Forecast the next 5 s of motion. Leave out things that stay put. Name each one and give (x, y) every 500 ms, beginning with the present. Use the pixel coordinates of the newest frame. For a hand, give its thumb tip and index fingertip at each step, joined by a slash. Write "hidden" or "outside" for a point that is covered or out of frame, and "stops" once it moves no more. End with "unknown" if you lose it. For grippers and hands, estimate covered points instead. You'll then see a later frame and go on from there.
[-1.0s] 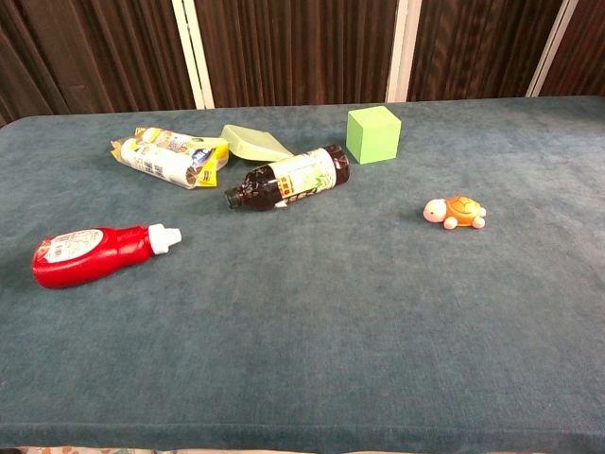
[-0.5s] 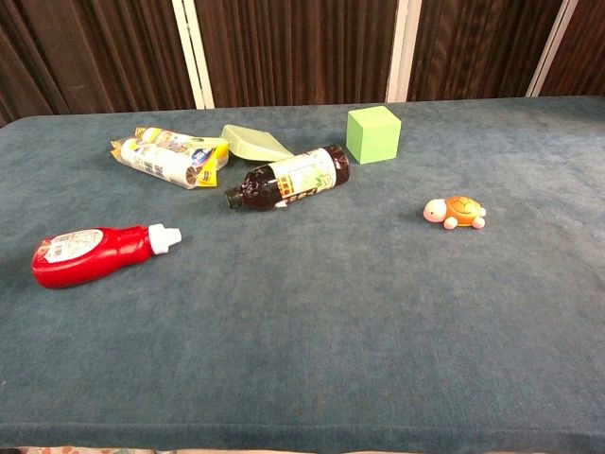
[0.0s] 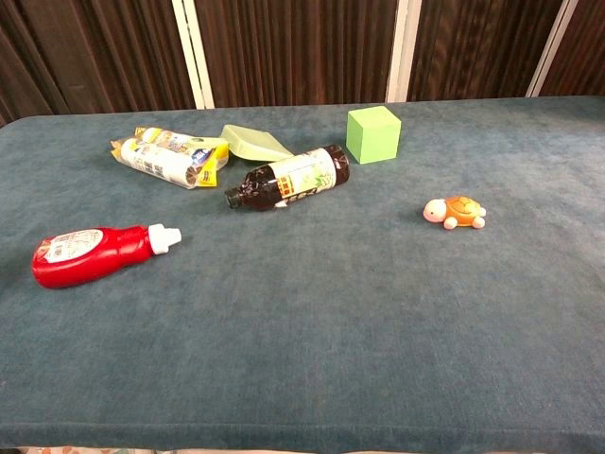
orange and pink toy turtle: (456, 212) (456, 212) (456, 212) (451, 212) (461, 208) (466, 210) (483, 208) (483, 208) (487, 213) (497, 195) (496, 205)
five-fingered robot hand: outside (562, 212)/(537, 151) (494, 219)/(479, 174) (447, 228)/(441, 200) (449, 220)/(455, 197) (460, 224)/(458, 200) (505, 228)/(476, 149) (504, 222)/(484, 176) (497, 227)/(491, 196) (495, 211)/(511, 188) (508, 222)/(497, 175)

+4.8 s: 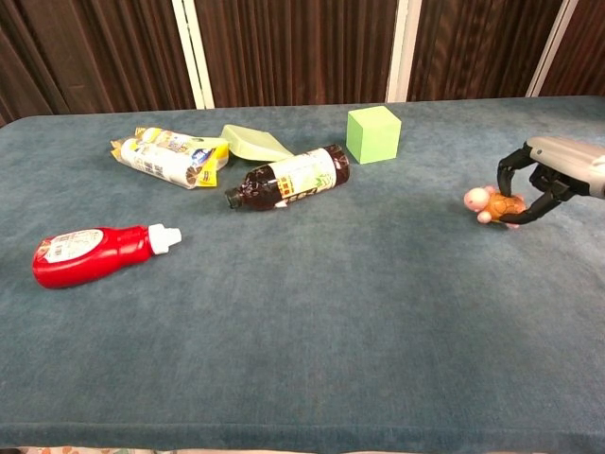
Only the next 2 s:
five-fingered robot hand: (500, 219)/(507, 195) (519, 228)/(482, 146) (563, 195)/(529, 93) outside outside

